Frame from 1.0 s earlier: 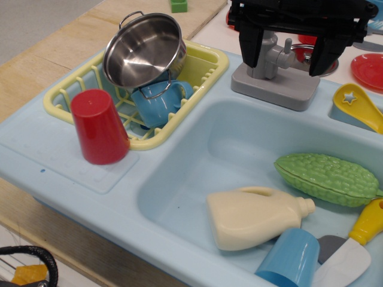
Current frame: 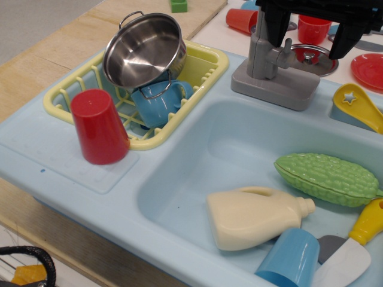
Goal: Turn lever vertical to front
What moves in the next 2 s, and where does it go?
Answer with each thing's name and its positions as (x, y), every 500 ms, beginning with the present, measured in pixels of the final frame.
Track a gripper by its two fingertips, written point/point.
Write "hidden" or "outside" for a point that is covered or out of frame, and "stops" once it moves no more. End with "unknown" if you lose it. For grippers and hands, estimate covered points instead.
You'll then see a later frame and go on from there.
black robot gripper: (276, 47)/(334, 59) (278, 52)/(312, 60) (281, 54)/(292, 56) (274, 67)/(285, 68) (252, 119)/(262, 120)

